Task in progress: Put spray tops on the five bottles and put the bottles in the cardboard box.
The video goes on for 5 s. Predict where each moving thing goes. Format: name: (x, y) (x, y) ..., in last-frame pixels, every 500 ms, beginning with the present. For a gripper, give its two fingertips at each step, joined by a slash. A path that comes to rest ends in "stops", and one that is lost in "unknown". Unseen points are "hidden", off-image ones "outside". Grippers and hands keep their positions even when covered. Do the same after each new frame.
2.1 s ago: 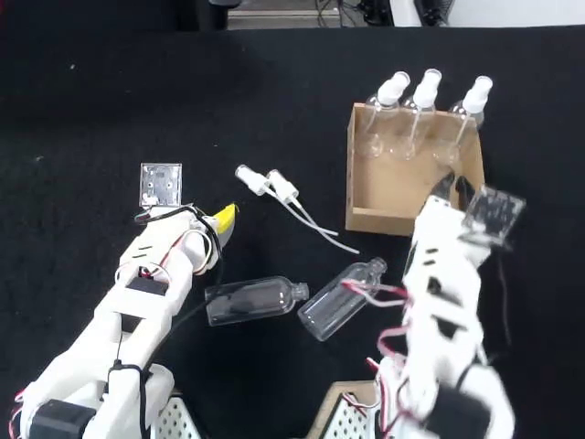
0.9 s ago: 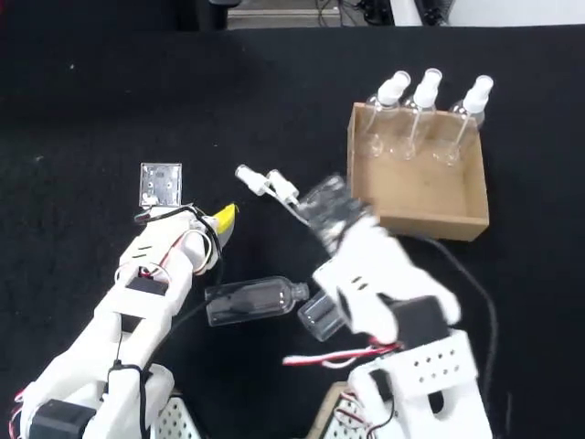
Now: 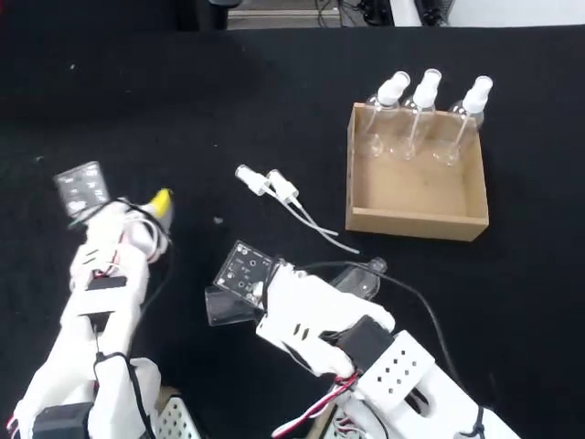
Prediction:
clear plastic bottle: (253, 300) (253, 300) (253, 300) (253, 299) (258, 278) (294, 215) (354, 254) (389, 277) (450, 267) (502, 288) (533, 312)
clear plastic bottle: (340, 301) (340, 301) (340, 301) (340, 301) (340, 301) (339, 302) (331, 298) (309, 289) (317, 296) (329, 303) (329, 304)
left gripper: (168, 190)/(163, 193) (130, 184)/(124, 187) (127, 184)/(121, 187) (125, 184)/(120, 187) (125, 184)/(120, 187) (131, 184)/(125, 188) (159, 186)/(154, 190) (176, 187)/(171, 191) stops
right gripper: (256, 300)/(280, 268) (245, 308)/(266, 268) (243, 315)/(264, 271) (243, 319)/(260, 274) (251, 299)/(262, 260) (282, 234)/(301, 197) (341, 270)/(364, 238) (351, 291)/(378, 262) (390, 285)/(420, 258) (485, 296)/(519, 277) (515, 310)/(552, 307)

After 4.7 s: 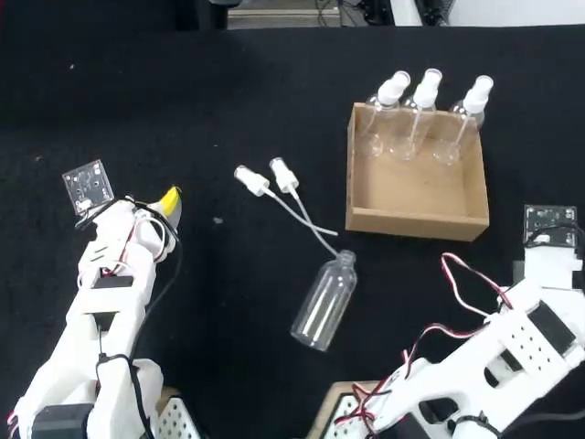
clear plastic bottle: (537, 302) (530, 318) (527, 318) stops
right gripper: (520, 306)/(555, 292) (512, 313)/(550, 316) (507, 303)/(560, 316) (526, 320)/(571, 297) (530, 328)/(563, 295) (534, 332)/(557, 294) (537, 335)/(553, 294) (537, 335)/(553, 294) (537, 335)/(553, 294) (538, 334)/(555, 292) (533, 331)/(548, 289)

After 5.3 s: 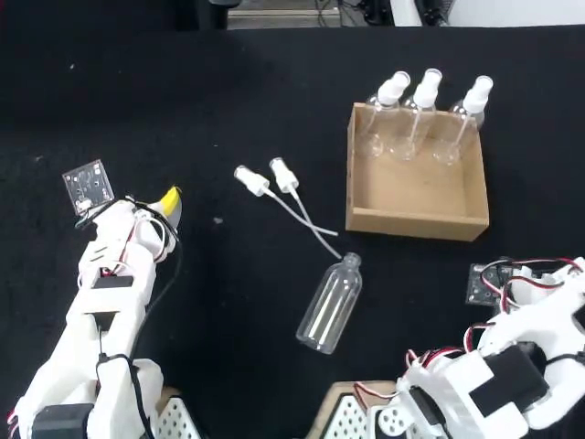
clear plastic bottle: (525, 320) (510, 322) (504, 312) (490, 303) (491, 304) (496, 308) (500, 306) (507, 302) (515, 298) stops
right gripper: (521, 329)/(534, 286) (517, 329)/(531, 286) (497, 335)/(516, 293) (482, 325)/(508, 285) (481, 325)/(508, 285) (484, 328)/(511, 288) (487, 336)/(499, 292) (488, 340)/(491, 292) (486, 334)/(504, 282) (484, 329)/(514, 270) (490, 321)/(519, 249)

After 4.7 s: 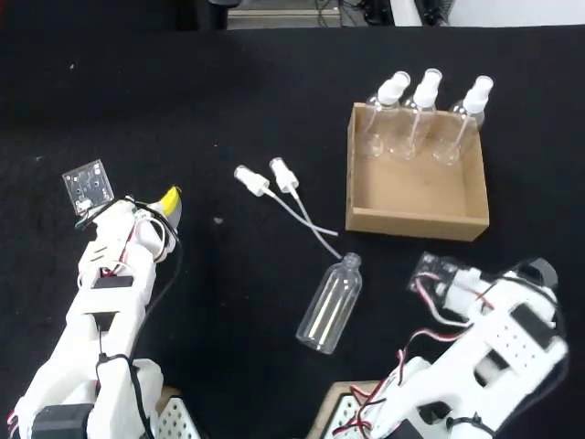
clear plastic bottle: (517, 293) (514, 295) (511, 297) (510, 298) (512, 299) (512, 298) (517, 298) (520, 311) (509, 327) (518, 312) (500, 269)
left gripper: (176, 187)/(171, 191) (176, 187)/(171, 191) (176, 187)/(171, 191) (176, 187)/(171, 191) (176, 187)/(171, 191) (176, 187)/(171, 191) (176, 187)/(171, 191) (176, 187)/(171, 191) (176, 187)/(171, 191) (180, 189)/(175, 192) (196, 196)/(190, 199)
right gripper: (484, 327)/(517, 265) (494, 318)/(521, 239) (504, 309)/(524, 212) (513, 313)/(514, 227) (516, 320)/(508, 253) (512, 319)/(506, 267) (508, 315)/(523, 280) (505, 323)/(535, 295) (492, 334)/(526, 312) (499, 322)/(537, 307) (479, 278)/(520, 270)

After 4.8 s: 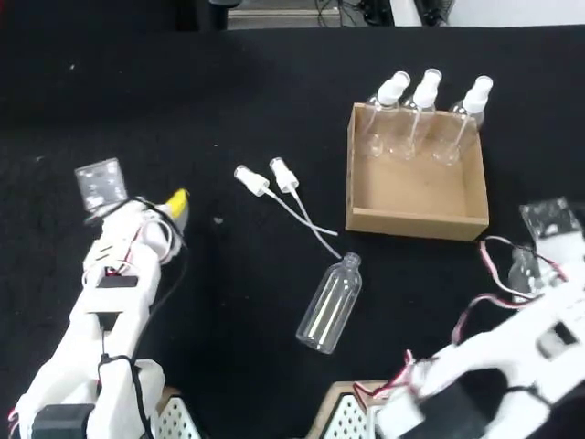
clear plastic bottle: (533, 293) (451, 233) (401, 200) (400, 207) stops
white spray top with tube: (271, 195) (271, 195) (271, 195) (271, 195) (271, 195) (271, 195) (271, 195) (273, 194) (280, 192) (261, 209) (262, 208)
left gripper: (186, 190)/(180, 194) (211, 205)/(204, 208) (237, 211)/(224, 212) (265, 205)/(236, 203) (274, 171)/(231, 181) (272, 163)/(230, 178) (272, 171)/(235, 187) (274, 167)/(240, 188) (290, 174)/(254, 192) (277, 186)/(244, 200) (273, 180)/(242, 197)
right gripper: (514, 304)/(552, 294) (427, 239)/(472, 234) (375, 204)/(423, 201) (374, 212)/(421, 210) stops

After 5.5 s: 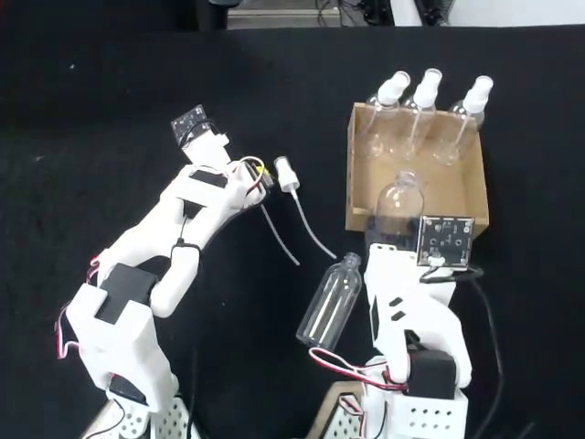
clear plastic bottle: (399, 209) (398, 211) (398, 211) (398, 211) (398, 211) (395, 212) (371, 213) (309, 211) (285, 196) stops
white spray top with tube: (262, 208) (231, 216) (174, 237) (165, 258) (165, 262) hidden (157, 206) (175, 147) (188, 109) (190, 78) (169, 66)
left gripper: (273, 179)/(242, 196) (244, 191)/(220, 200) (199, 218)/(169, 216) (202, 245)/(161, 235) (195, 253)/(166, 239) (182, 242)/(158, 230) (182, 195)/(156, 187) (204, 123)/(175, 120) (216, 74)/(180, 76) (209, 49)/(175, 56) (185, 40)/(147, 51)
right gripper: (373, 215)/(420, 214) (372, 216)/(419, 215) (371, 217)/(419, 216) (371, 217)/(419, 216) (371, 217)/(419, 216) (369, 217)/(416, 216) (345, 217)/(393, 211) (280, 211)/(327, 188) (256, 201)/(302, 174) (251, 201)/(297, 175) (253, 201)/(300, 178)

